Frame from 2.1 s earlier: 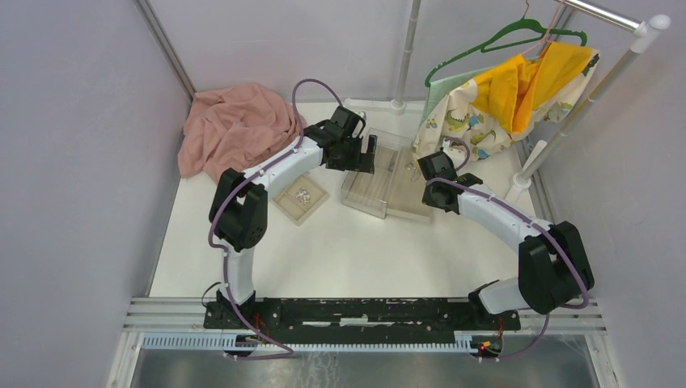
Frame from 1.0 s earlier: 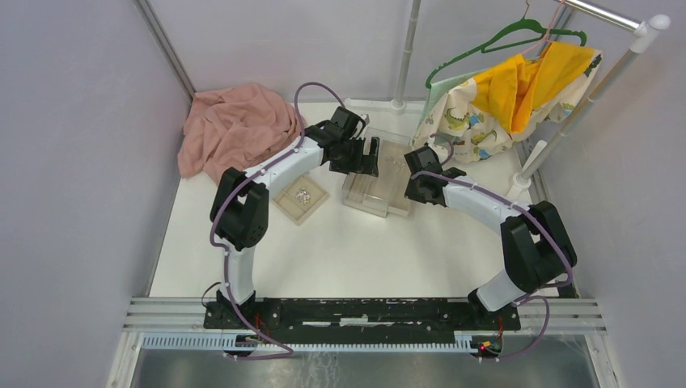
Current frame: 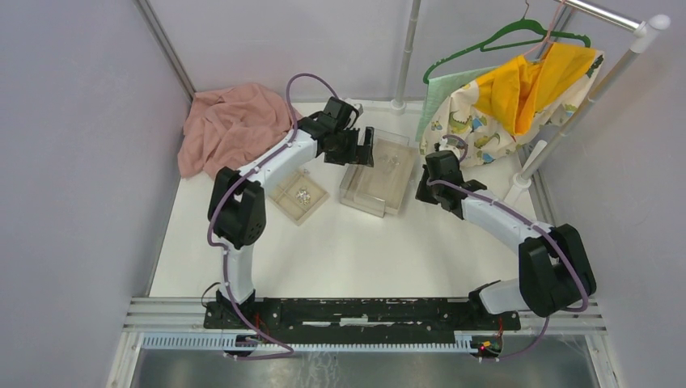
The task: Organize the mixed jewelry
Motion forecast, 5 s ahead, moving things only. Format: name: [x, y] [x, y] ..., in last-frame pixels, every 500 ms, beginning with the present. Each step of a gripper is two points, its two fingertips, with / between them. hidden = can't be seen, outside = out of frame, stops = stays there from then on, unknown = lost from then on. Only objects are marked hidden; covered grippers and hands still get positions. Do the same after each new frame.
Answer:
beige divided tray with earrings: [293, 191] [293, 191] [293, 191] [291, 191] [289, 191] [287, 190] [289, 209] [299, 230] [304, 240] stops
robot's left gripper: [346, 163]/[372, 165] [351, 167]/[376, 168] [346, 151]/[372, 151] [259, 166]/[285, 157] [279, 171]/[295, 163] [291, 169]/[292, 169] [303, 185]/[303, 185] [315, 222]/[328, 219] [277, 185]/[293, 177] [248, 201]/[264, 192] [249, 202]/[265, 193]
robot's right gripper: [419, 192]/[419, 192] [392, 185]/[392, 185] [410, 190]/[410, 190] [423, 188]/[432, 188] [420, 192]/[428, 192] [421, 198]/[429, 198] [419, 199]/[427, 199] [415, 207]/[425, 207] [355, 236]/[372, 231] [312, 249]/[328, 242] [321, 249]/[328, 246]

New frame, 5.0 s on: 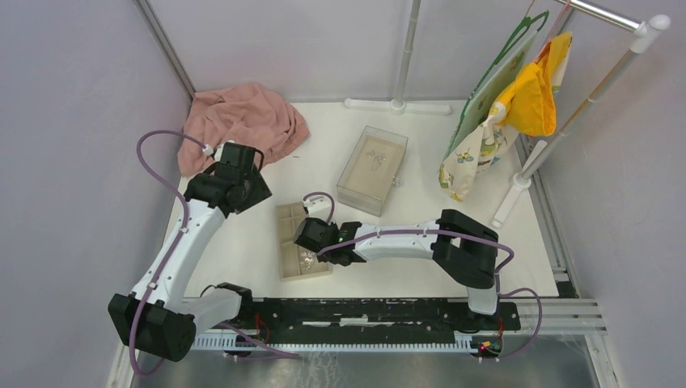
beige divided tray with earrings: [304, 240] [305, 239] [305, 241] [341, 213] [402, 203] [433, 194] [427, 185] [419, 180] [416, 177] [413, 174] [408, 169]
robot's left gripper: [250, 203]/[266, 194] [251, 204]/[267, 195] [253, 200]/[269, 191] [266, 167]/[281, 158] [302, 172]/[319, 165] [321, 169]/[341, 165] [328, 167]/[347, 163] stops
robot's right gripper: [322, 249]/[328, 246] [327, 248]/[329, 247] [330, 241]/[330, 241] [363, 211]/[363, 211] [436, 212]/[436, 212] [463, 210]/[463, 210] [450, 200]/[450, 200] [441, 196]/[441, 196] [437, 193]/[437, 193] [432, 192]/[432, 192] [424, 185]/[424, 185]

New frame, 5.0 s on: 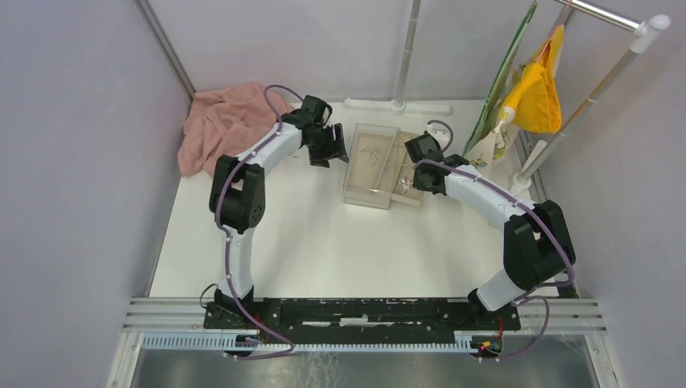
clear acrylic jewelry box: [372, 166] [370, 172] [362, 183] [350, 198] [341, 210] [342, 211] [344, 211] stops
beige drawer with necklace: [371, 167] [369, 173] [361, 184] [350, 198] [341, 210] [342, 211] [344, 211] stops
beige divided tray with earrings: [407, 168] [404, 171] [396, 176] [387, 185] [379, 192] [379, 192] [380, 193] stops
robot's left gripper: [332, 166]/[350, 162] [330, 167]/[348, 163] [329, 170]/[347, 166] [319, 174]/[340, 171] [333, 171]/[360, 172] [308, 172]/[337, 167] [343, 184]/[368, 183] [341, 194]/[361, 193] [336, 191]/[357, 187] [339, 186]/[359, 181] [341, 186]/[356, 183]
robot's right gripper: [423, 184]/[423, 184] [423, 183]/[423, 183] [425, 186]/[425, 186] [423, 187]/[423, 187] [401, 200]/[401, 200] [401, 200]/[401, 200] [402, 200]/[402, 200] stops

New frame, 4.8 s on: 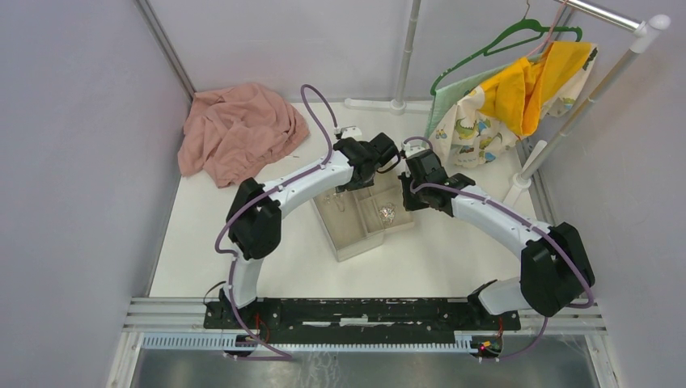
clear acrylic jewelry box: [346, 214] [345, 216] [344, 219] [342, 224] [345, 226] [351, 222] [356, 218] [355, 217] [351, 217] [355, 206] [357, 200]
beige drawer with necklace: [346, 214] [345, 216] [344, 219] [342, 224] [345, 226] [351, 223] [356, 219] [355, 218] [351, 218] [355, 207] [357, 201]
beige divided tray with earrings: [383, 196] [386, 197] [387, 199] [383, 203] [378, 207] [374, 208] [363, 210] [357, 209] [351, 209] [356, 200] [358, 196]
robot's left gripper: [340, 186]/[357, 183] [340, 184]/[354, 182] [334, 177]/[354, 176] [281, 194]/[304, 186] [308, 209]/[328, 200] [321, 201]/[340, 193] [325, 198]/[344, 190] [318, 182]/[338, 175] [293, 215]/[313, 208] [313, 199]/[332, 193] [300, 150]/[324, 143]
robot's right gripper: [406, 203]/[406, 203] [410, 202]/[410, 202] [413, 204]/[413, 204] [408, 206]/[408, 206] [404, 209]/[404, 209] [401, 212]/[401, 212] [384, 218]/[384, 218] [393, 199]/[401, 198] [388, 218]/[388, 218] [379, 218]/[379, 218] [389, 192]/[417, 185]

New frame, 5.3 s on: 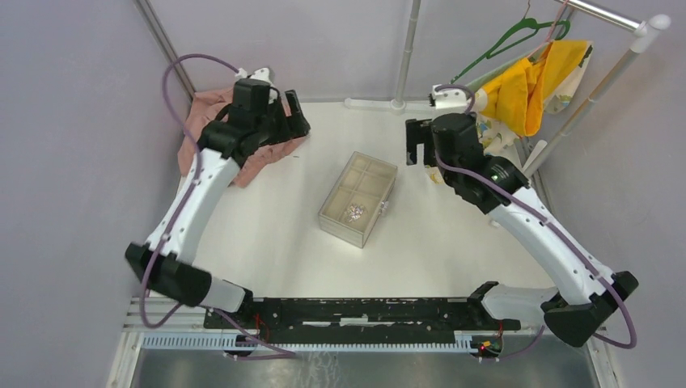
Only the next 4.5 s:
robot's left gripper: [280, 134]/[308, 126] [247, 174]/[279, 166] [238, 172]/[271, 162] [232, 172]/[264, 160] [224, 175]/[256, 161] [233, 174]/[265, 161] [241, 171]/[272, 160] [243, 169]/[274, 159] stops
robot's right gripper: [412, 143]/[448, 139] [433, 161]/[469, 161] [431, 159]/[467, 161] [427, 160]/[462, 162] [423, 162]/[458, 164] stops

